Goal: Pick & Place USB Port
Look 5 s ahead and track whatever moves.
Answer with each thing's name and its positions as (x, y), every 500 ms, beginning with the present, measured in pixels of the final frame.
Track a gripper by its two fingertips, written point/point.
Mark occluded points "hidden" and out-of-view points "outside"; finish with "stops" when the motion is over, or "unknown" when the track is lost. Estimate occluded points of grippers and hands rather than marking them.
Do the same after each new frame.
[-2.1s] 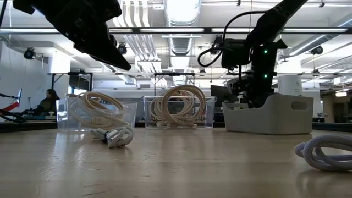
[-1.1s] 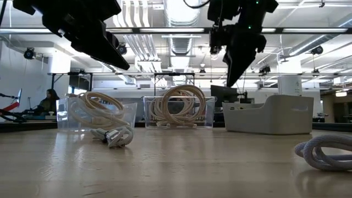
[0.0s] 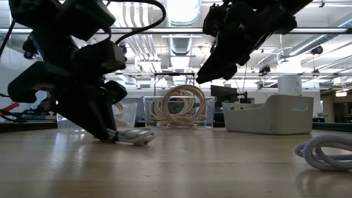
white coiled USB cable: (125, 136) (155, 111) (170, 91) (172, 91) (175, 91) (178, 90) (182, 91) (190, 95) (198, 99) (224, 85) (264, 89)
robot's left gripper: (112, 135)/(104, 136) (146, 102)/(146, 103) (158, 90)/(158, 91) (157, 94)/(157, 94) (165, 83)/(166, 84) (170, 79)/(170, 79) (173, 74)/(174, 74) (173, 75)/(173, 75) (171, 76)/(173, 76) stops
robot's right gripper: (199, 76)/(197, 81) (198, 76)/(196, 80) (196, 78)/(195, 80) (190, 69)/(188, 72) (191, 83)/(190, 84) (191, 88)/(189, 88) (191, 89)/(191, 89) (193, 91)/(192, 91) (195, 94)/(195, 94) (234, 84)/(234, 84) (270, 88)/(270, 87)

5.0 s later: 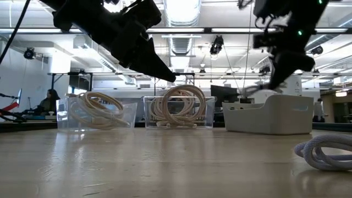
gray braided USB cable: (332, 153) (332, 153) (332, 153) (332, 153) (332, 153) (332, 153) (332, 153) (332, 151) (319, 139) (289, 111) (265, 88)
robot's left gripper: (170, 78)/(172, 78) (169, 78)/(171, 78) (169, 78)/(171, 78) (168, 81)/(170, 81) (164, 86)/(166, 86) (163, 88)/(165, 88) (162, 90)/(163, 91) stops
robot's right gripper: (270, 88)/(270, 87) (278, 105)/(278, 103) (275, 109)/(273, 105) (244, 71)/(244, 72) (263, 49)/(258, 55) (314, 78)/(294, 90) outside outside (351, 135)/(351, 135) (266, 71)/(266, 70) (266, 97)/(266, 97)

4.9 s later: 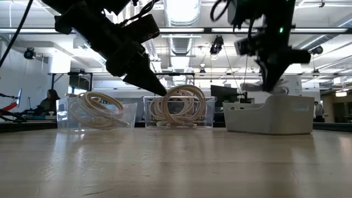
robot's left gripper: (161, 90)/(162, 92) (161, 90)/(162, 92) (162, 84)/(163, 86) (125, 51)/(127, 53) (107, 55)/(107, 53) (97, 51)/(95, 47) (91, 49)/(89, 45) (88, 46)/(86, 42) (88, 51)/(85, 48) (87, 53)/(85, 50) (86, 59)/(81, 56)
robot's right gripper: (267, 89)/(267, 88) (272, 110)/(270, 108) (247, 89)/(246, 88) (222, 54)/(221, 54) (231, 35)/(230, 36) (252, 37)/(251, 39) (264, 37)/(263, 39) (271, 39)/(269, 41) (271, 44)/(270, 45) (272, 58)/(271, 59) (272, 59)/(271, 60)

